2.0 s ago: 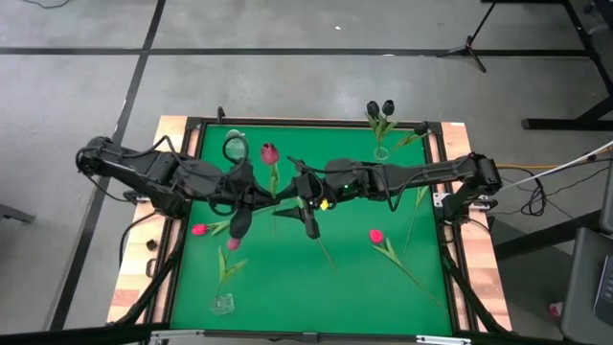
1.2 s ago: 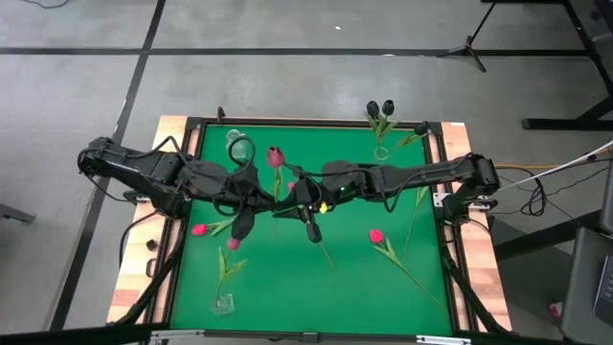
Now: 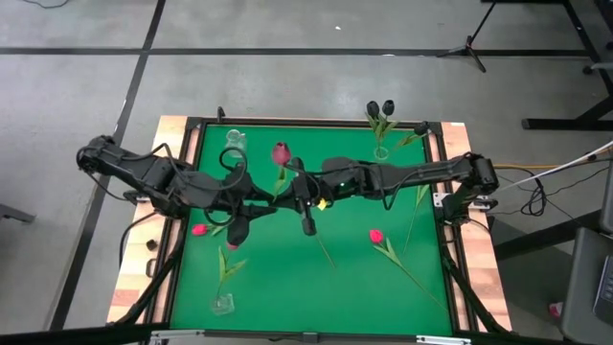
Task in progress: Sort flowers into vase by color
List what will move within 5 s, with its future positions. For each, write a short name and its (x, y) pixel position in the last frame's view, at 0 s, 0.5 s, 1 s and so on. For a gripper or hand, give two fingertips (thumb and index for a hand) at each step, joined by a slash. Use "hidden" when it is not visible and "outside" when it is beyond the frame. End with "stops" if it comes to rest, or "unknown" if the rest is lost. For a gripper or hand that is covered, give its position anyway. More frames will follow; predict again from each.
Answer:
mauve tulip: (279, 179) (292, 206) (293, 235) (256, 269) (239, 275) (230, 276) (228, 278) (228, 279) (228, 278) (233, 273) (229, 268)
robot's left gripper: (274, 202)/(275, 212) (237, 196)/(236, 208) (227, 181)/(228, 192) (226, 179)/(228, 190) (225, 176)/(227, 187) (214, 157)/(218, 167) (211, 152)/(215, 163) stops
robot's right gripper: (268, 202)/(268, 202) (288, 197)/(288, 197) (272, 252)/(272, 252) (242, 298)/(242, 298) (223, 299)/(223, 299) (221, 295)/(221, 295) (222, 292)/(222, 292) (222, 289)/(222, 289) (222, 290)/(222, 288) (225, 298)/(222, 287) (237, 293)/(233, 277)

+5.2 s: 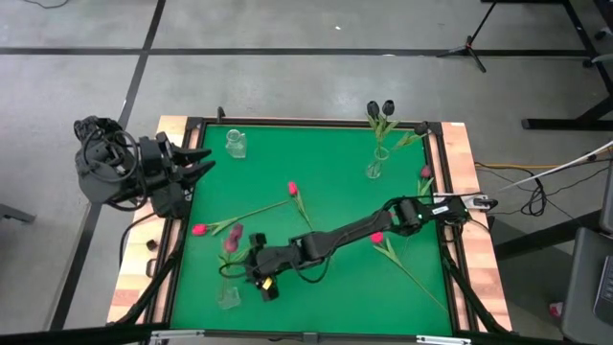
bright pink tulip: (305, 214) (305, 214) (305, 214) (305, 214) (305, 214) (305, 214) (305, 215) (305, 215) (305, 217) (305, 214) (293, 174)
robot's left gripper: (211, 153)/(215, 162) (205, 144)/(209, 153) stops
robot's right gripper: (244, 280)/(241, 264) (277, 256)/(274, 240) (320, 218)/(321, 202) (308, 202)/(316, 191) (302, 205)/(311, 195) (302, 205)/(310, 195) (302, 207)/(310, 197) (301, 212)/(309, 203) (307, 211)/(308, 210) (305, 209)/(305, 209) (282, 183)/(282, 183)

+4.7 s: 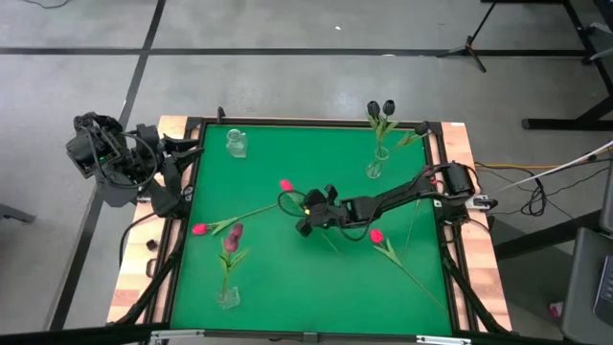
bright pink tulip: (305, 211) (285, 149) (269, 121) (255, 115) (241, 109) (244, 124) (247, 139) (251, 138) (248, 138) (244, 130) (239, 123)
robot's left gripper: (200, 143)/(204, 151) (199, 139)/(204, 147) (197, 136)/(202, 144) (197, 136)/(202, 144) (194, 130)/(200, 138) (193, 127)/(200, 133) (215, 154)/(218, 165) (229, 155)/(230, 167) (251, 155)/(252, 166) (249, 151)/(249, 151) (234, 138)/(234, 139)
robot's right gripper: (300, 203)/(300, 203) (276, 155)/(276, 155) (253, 123)/(253, 123) (242, 107)/(242, 107) (244, 107)/(244, 107) (257, 118)/(257, 118) (250, 140)/(250, 140) (255, 141)/(255, 141) (251, 141)/(251, 141) (246, 139)/(245, 139) (240, 131)/(235, 120)

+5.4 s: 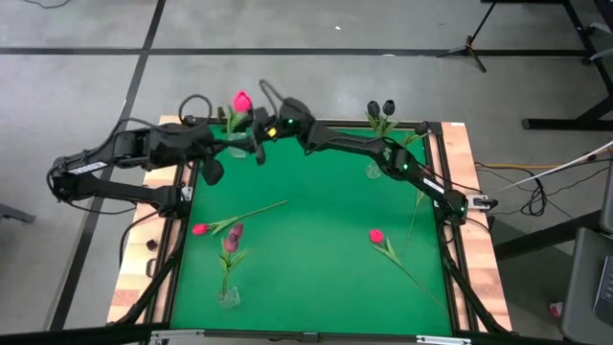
bright pink tulip: (236, 117) (238, 118) (241, 119) (244, 109) (247, 102) (246, 107) (244, 112) stops
robot's left gripper: (229, 144)/(229, 144) (226, 145)/(226, 145) (227, 146)/(227, 146) (217, 133)/(220, 136) (202, 124)/(207, 129) stops
robot's right gripper: (224, 142)/(221, 131) (221, 144)/(221, 132) (221, 138)/(221, 137) (225, 122)/(225, 122) (235, 108)/(235, 108) (232, 113)/(232, 112) (234, 116)/(234, 116) (232, 125)/(232, 125) (235, 123)/(235, 123) stops

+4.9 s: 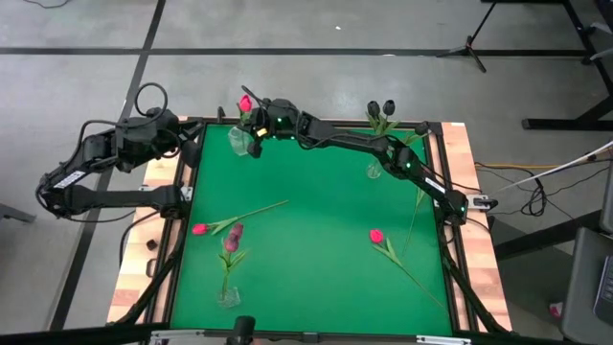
bright pink tulip: (243, 116) (245, 111) (246, 106) (246, 107) (245, 112) (245, 116) (244, 121) (247, 118) (249, 111) (244, 107) (239, 103)
human hand: outside outside (248, 343)/(253, 337) (248, 343)/(253, 337) (249, 343)/(254, 335) (250, 343)/(254, 332) (251, 342)/(254, 328) (254, 338)/(258, 322) (259, 334)/(262, 315) outside outside
robot's left gripper: (198, 123)/(203, 127) (198, 123)/(203, 127) (198, 123)/(203, 127) (198, 123)/(203, 127) (198, 123)/(203, 127) (198, 123)/(203, 127) (198, 123)/(203, 127) (198, 123)/(203, 127) (198, 123)/(203, 127) (198, 123)/(203, 127) (202, 135)/(206, 139)
robot's right gripper: (239, 124)/(239, 124) (234, 125)/(234, 125) (238, 108)/(238, 108) (238, 111)/(238, 111) (237, 121)/(237, 121) (240, 123)/(240, 123) (237, 128)/(240, 121) (239, 130)/(245, 117) (243, 113)/(250, 100) (241, 116)/(248, 103) (265, 134)/(266, 119)

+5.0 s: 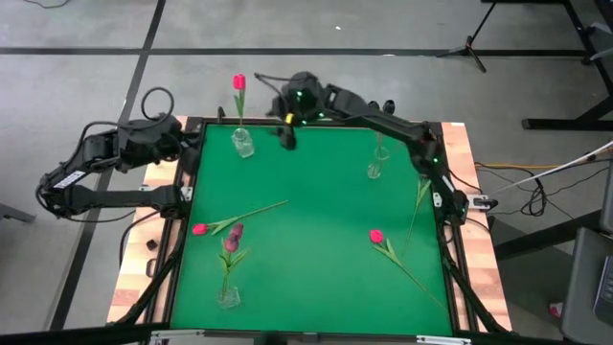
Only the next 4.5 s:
mauve tulip: (231, 259) (231, 259) (231, 259) (232, 259) (233, 260) (234, 261) (234, 261) (234, 262) (237, 266) (239, 269)
bright pink tulip: (231, 220) (231, 220) (231, 220) (231, 220) (232, 220) (232, 220) (230, 221) (233, 221) (245, 217) (255, 214)
robot's left gripper: (202, 135)/(206, 139) (220, 172)/(223, 175) (227, 202)/(230, 206) (227, 217)/(230, 222) (227, 219)/(230, 224) (226, 221)/(228, 226) (221, 225)/(224, 229) (224, 228)/(224, 228) (234, 223)/(234, 223) (252, 215)/(252, 215)
robot's right gripper: (265, 134)/(266, 119) (291, 182)/(285, 167) (298, 184)/(292, 169) (302, 186)/(296, 171) (303, 187)/(296, 172) (303, 187)/(297, 172) (304, 187)/(298, 173) (306, 187)/(299, 172) (317, 183)/(307, 169) (331, 188)/(319, 175)

